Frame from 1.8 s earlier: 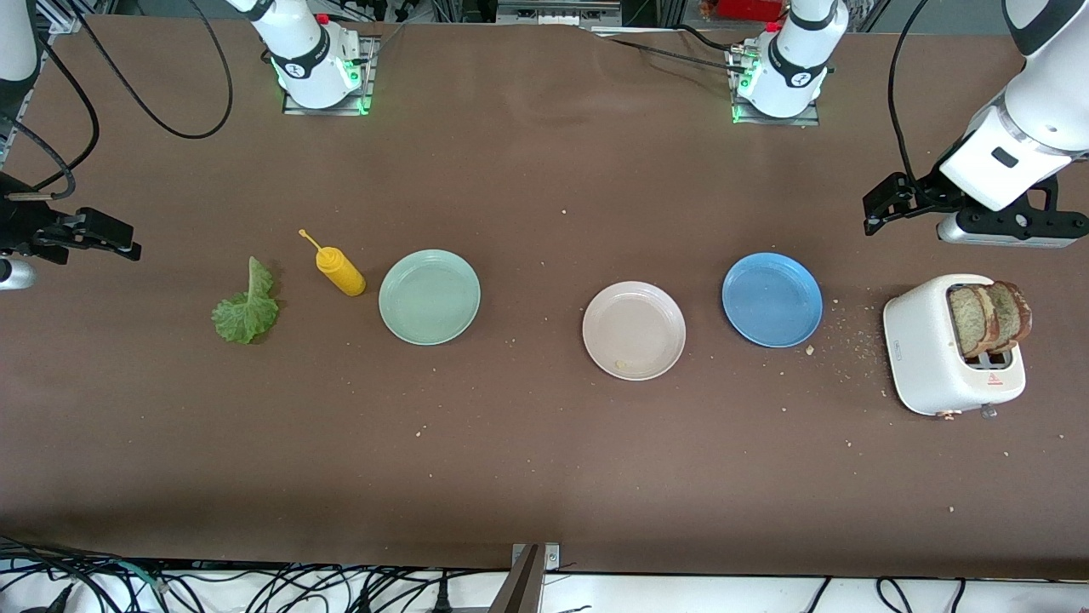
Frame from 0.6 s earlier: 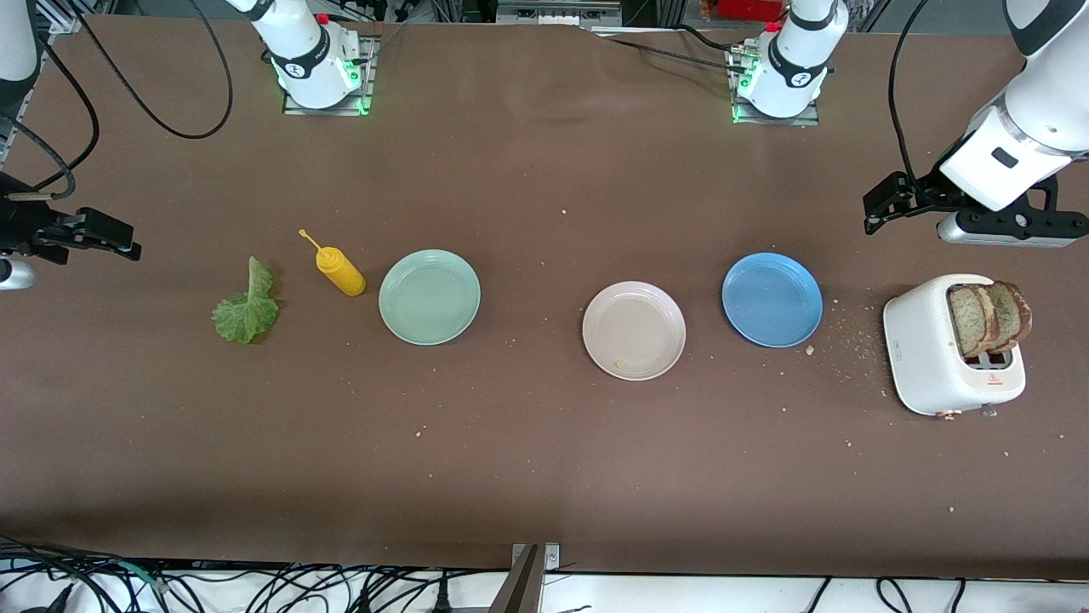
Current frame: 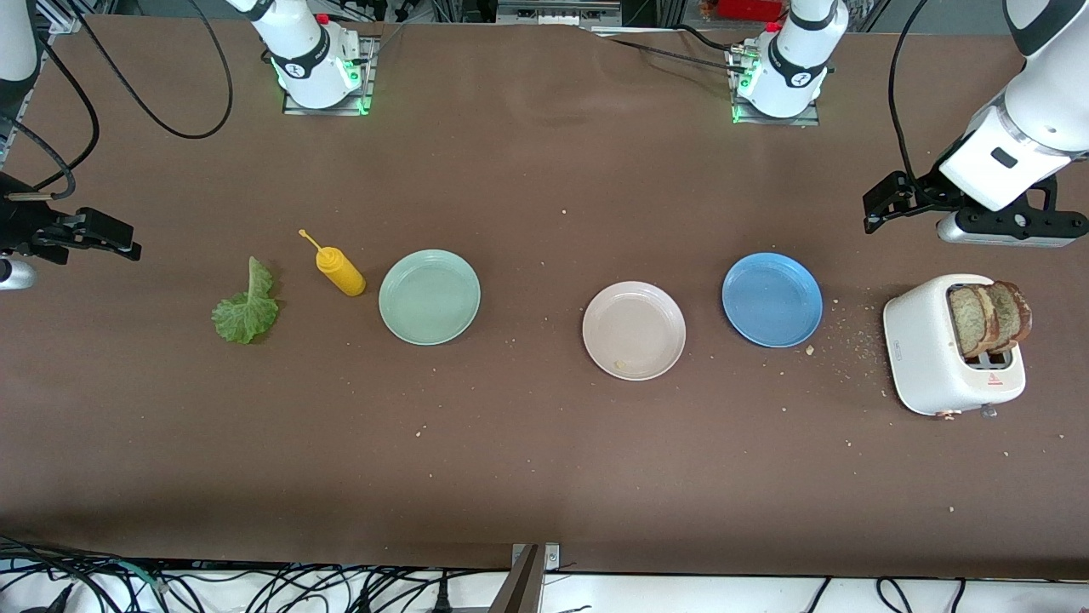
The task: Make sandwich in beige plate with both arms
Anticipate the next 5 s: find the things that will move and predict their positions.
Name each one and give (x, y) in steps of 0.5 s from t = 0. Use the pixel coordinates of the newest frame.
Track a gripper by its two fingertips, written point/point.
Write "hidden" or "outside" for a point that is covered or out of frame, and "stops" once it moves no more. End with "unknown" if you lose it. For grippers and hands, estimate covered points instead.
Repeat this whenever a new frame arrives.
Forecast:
robot's left gripper: (868, 227)/(935, 231) (869, 227)/(936, 230) (869, 227)/(936, 230) (869, 227)/(936, 230) (869, 227)/(936, 230) (869, 227)/(936, 230) (869, 227)/(936, 230) (869, 226)/(936, 230) (869, 226)/(936, 229) (874, 226)/(940, 229) (904, 252)/(965, 249)

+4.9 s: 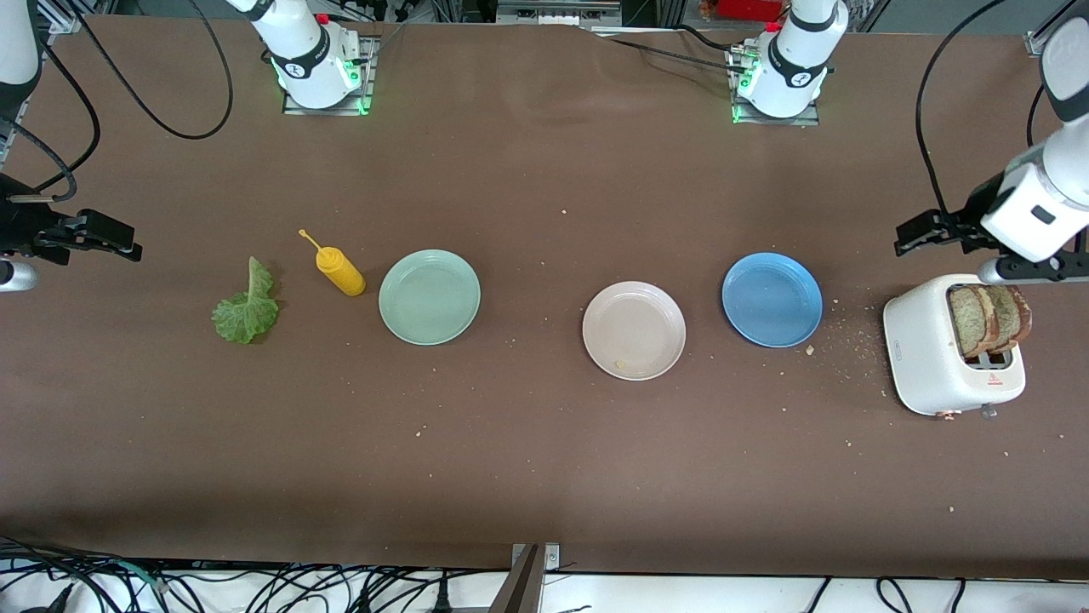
slice of bread: (970, 322) (970, 322) (970, 322) (970, 322) (970, 322) (964, 318) (979, 317) (994, 316) (988, 316) (848, 318) (736, 312)
robot's left gripper: (898, 248)/(959, 246) (960, 289)/(1023, 288) (979, 316)/(1038, 315) (955, 326)/(1010, 323) (942, 332)/(986, 329) (956, 320)/(964, 320) (981, 318)/(986, 317) (1047, 297)/(1054, 297) (1005, 309)/(1013, 310) (849, 312)/(854, 313) (735, 313)/(738, 314)
robot's right gripper: (70, 259)/(136, 255) (69, 259)/(136, 255) (69, 259)/(135, 255) (68, 258)/(135, 255) (68, 258)/(134, 255) (67, 258)/(134, 255) (67, 258)/(133, 255) (67, 258)/(133, 255) (67, 258)/(133, 255) (76, 262)/(141, 258) (126, 267)/(188, 255)

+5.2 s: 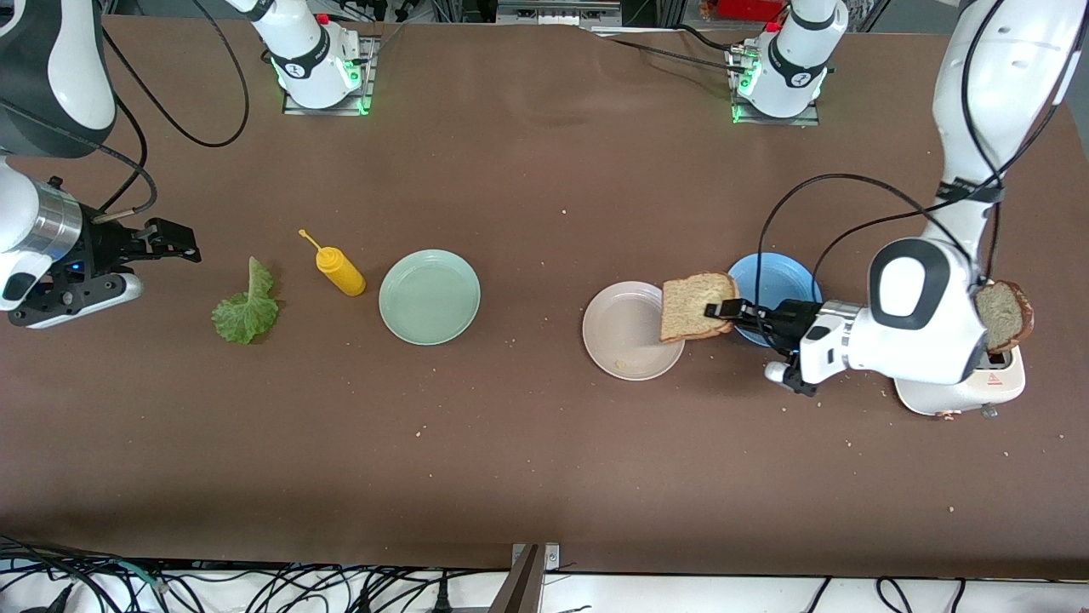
slice of bread: (698, 306) (660, 309) (640, 315) (646, 324) stops
yellow mustard bottle: (339, 269) (339, 269) (339, 269) (339, 269) (339, 269) (339, 269) (339, 269) (339, 271) (342, 277) (354, 302) (386, 323)
robot's left gripper: (706, 309)/(708, 310) (653, 307)/(655, 308) (646, 317)/(652, 321) (656, 320)/(678, 334) (683, 322)/(713, 343) (737, 318)/(786, 334) (823, 280)/(889, 290) (853, 270)/(922, 277) (846, 255)/(915, 264) (839, 234)/(907, 243) (854, 221)/(922, 226)
robot's right gripper: (134, 276)/(194, 257) (134, 287)/(174, 244) (197, 317)/(205, 264) (250, 325)/(248, 274) (278, 321)/(274, 274) (304, 311)/(300, 265) (330, 302)/(323, 258) (343, 289)/(336, 247) (357, 290)/(354, 264) (364, 312)/(364, 299) (396, 335)/(397, 330)

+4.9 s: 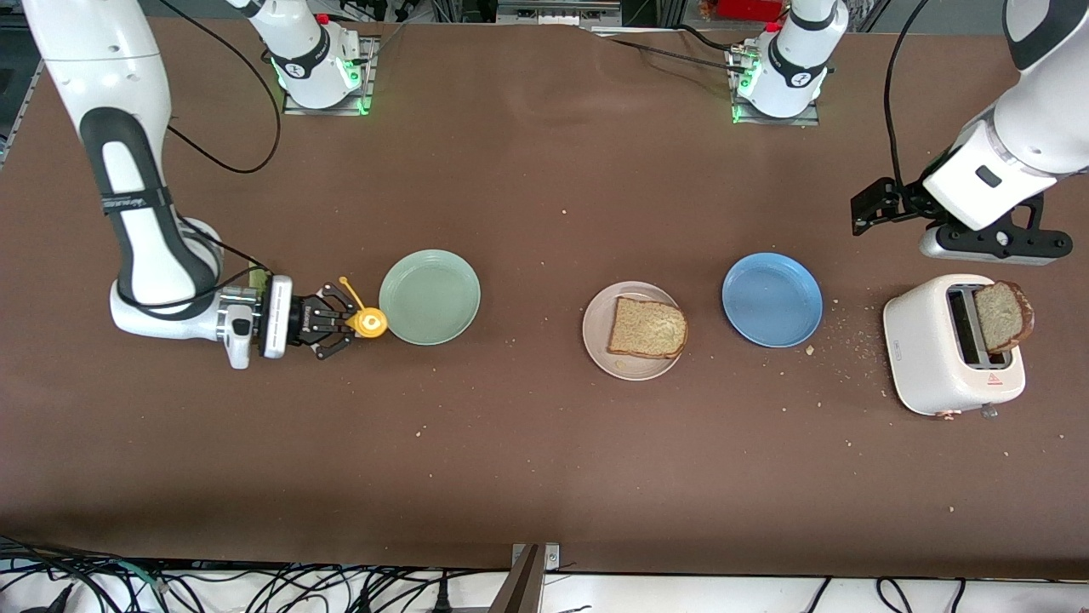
yellow mustard bottle: (364, 322) (441, 326) (517, 330) (533, 316) (547, 300) (554, 292) (561, 310) (548, 327) (495, 339) (376, 319) (288, 292)
robot's left gripper: (856, 228)/(925, 233) (852, 213)/(920, 218) (859, 206)/(928, 211) (876, 207)/(945, 209) stops
robot's right gripper: (378, 327)/(379, 322) (436, 346)/(438, 341) (506, 335)/(508, 331) (535, 320)/(537, 316) (536, 310)/(537, 306) (542, 302)/(543, 298) (550, 322)/(551, 319) (543, 333)/(544, 329) (476, 348)/(478, 343) (363, 320)/(364, 315) (289, 296)/(288, 290)

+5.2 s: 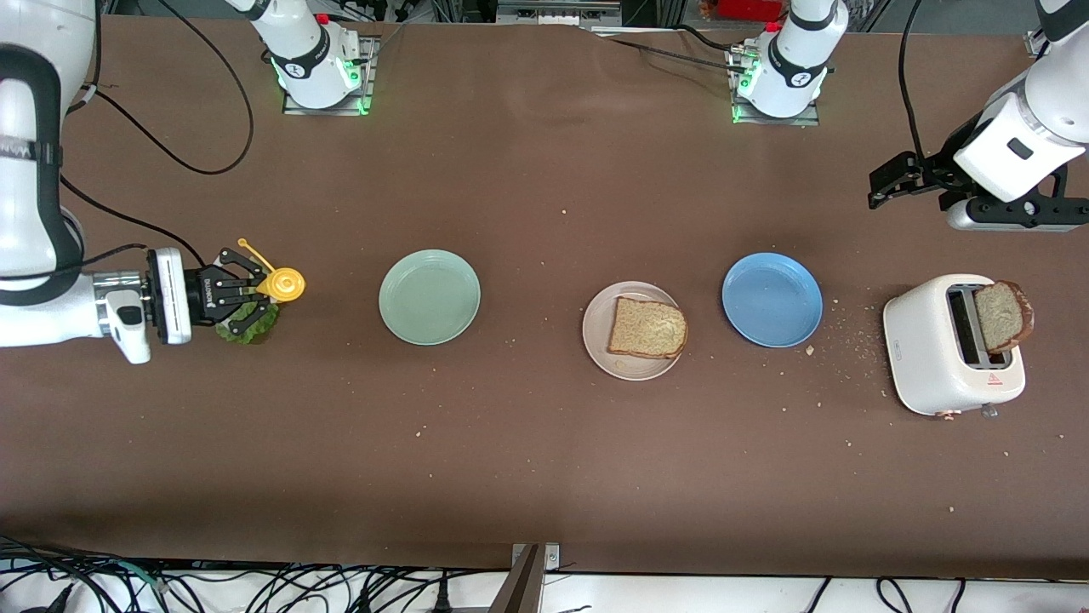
yellow mustard bottle: (281, 286) (306, 277) (325, 281) stops
robot's left gripper: (873, 202)/(938, 204) (859, 202)/(923, 205) (856, 205)/(920, 208) (856, 205)/(920, 208) (856, 205)/(920, 208) (856, 205)/(920, 208) (855, 205)/(919, 208) (860, 208)/(924, 211) (864, 223)/(928, 225) (870, 247)/(933, 247) (876, 249)/(939, 249)
robot's right gripper: (295, 289)/(295, 283) (320, 279)/(319, 274) (339, 286)/(339, 282) (344, 291)/(344, 287) (330, 311)/(329, 276) (268, 332)/(267, 287) (192, 343)/(189, 289) (171, 328)/(173, 271) (134, 316)/(174, 273) (189, 323)/(237, 302) (217, 314)/(262, 298)

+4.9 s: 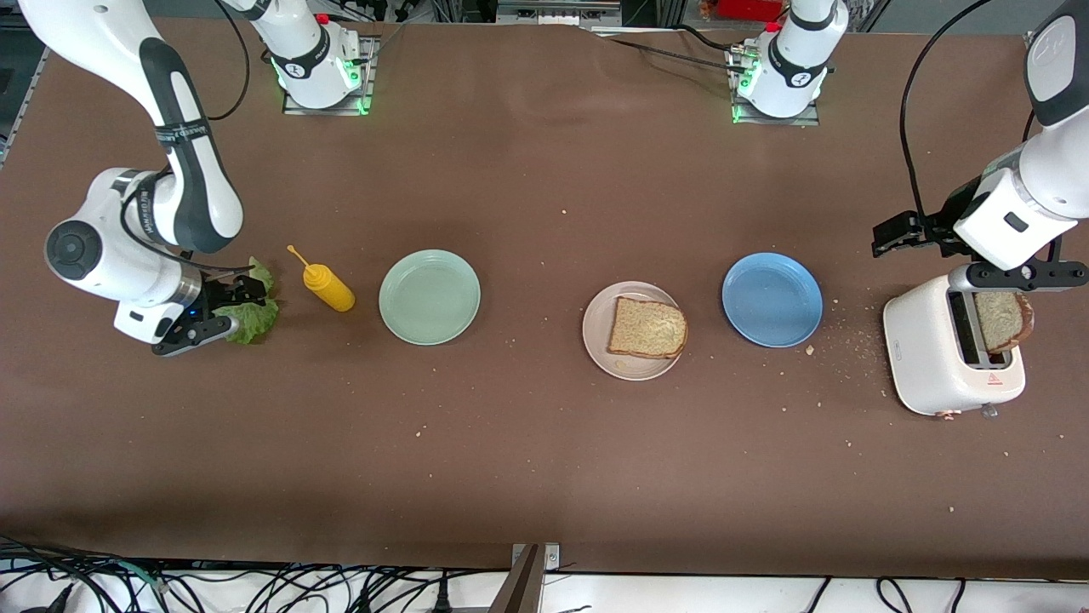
green lettuce leaf: (247, 308) (247, 308) (253, 306) (255, 303) (249, 303) (276, 293) (318, 277) (425, 278) (556, 314) (622, 321) (642, 334)
robot's left gripper: (876, 249)/(939, 249) (876, 249)/(940, 250) (856, 232)/(921, 236) (849, 220)/(914, 225) stops
robot's right gripper: (214, 318)/(259, 302) (211, 311)/(255, 297) (224, 317)/(268, 312) (237, 321)/(257, 319) (238, 323)/(243, 323) (210, 314)/(215, 313) (280, 297)/(285, 298) (402, 293)/(406, 295) (532, 319)/(534, 323) (592, 323)/(593, 327) (620, 328)/(621, 332)

